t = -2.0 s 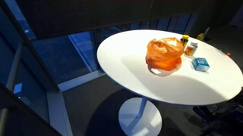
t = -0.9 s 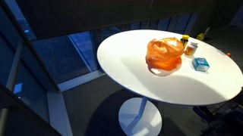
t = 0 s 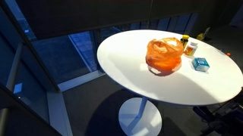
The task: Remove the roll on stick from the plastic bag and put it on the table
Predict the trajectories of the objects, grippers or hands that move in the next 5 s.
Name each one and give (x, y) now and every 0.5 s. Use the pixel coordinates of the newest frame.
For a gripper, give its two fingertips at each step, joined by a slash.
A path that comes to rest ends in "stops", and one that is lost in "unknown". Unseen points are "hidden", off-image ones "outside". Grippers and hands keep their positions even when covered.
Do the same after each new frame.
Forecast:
gripper: outside outside/(214, 0) (211, 6)/(205, 8) (205, 14)/(202, 16) (204, 14)/(202, 17) (194, 20)/(191, 24) (186, 29)/(182, 33) (179, 34)/(179, 39) (173, 35)/(177, 39) (173, 35)/(176, 39) (167, 42)/(169, 47)

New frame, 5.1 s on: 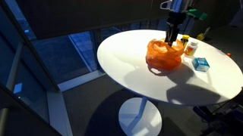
white rectangular roll-on stick box: hidden hidden hidden hidden hidden hidden hidden (167, 45) (171, 45) (177, 39) (184, 33)
gripper: (166, 42)/(168, 48) (163, 48)/(164, 53) (160, 51)/(162, 57) (158, 54)/(161, 61) (156, 57)/(158, 62) (154, 55)/(155, 59) (157, 47)/(158, 51) (166, 44)/(167, 47) (169, 44)/(171, 48) (173, 39)/(177, 42) (184, 30)/(188, 32)

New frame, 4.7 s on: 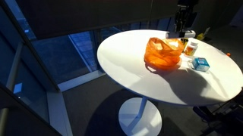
white rectangular roll-on stick box: (181, 35) (187, 31) (192, 30) (191, 35) (184, 44) (176, 53) (170, 60) (171, 63) (171, 70) (168, 73) (165, 76)
gripper: (178, 34)/(182, 37) (188, 29)/(193, 30) (189, 29)/(194, 30) (189, 35)/(195, 37) (184, 43)/(190, 47) (173, 53)/(180, 57) (168, 58)/(171, 63) (170, 61)/(170, 66) (171, 66)/(169, 72) (168, 70)/(166, 75) (167, 60)/(163, 69)

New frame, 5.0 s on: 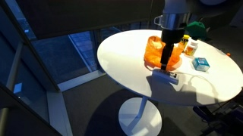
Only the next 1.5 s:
gripper: (167, 60)/(163, 69) (173, 41)/(169, 49) (188, 26)/(183, 32) (202, 12)/(195, 16)

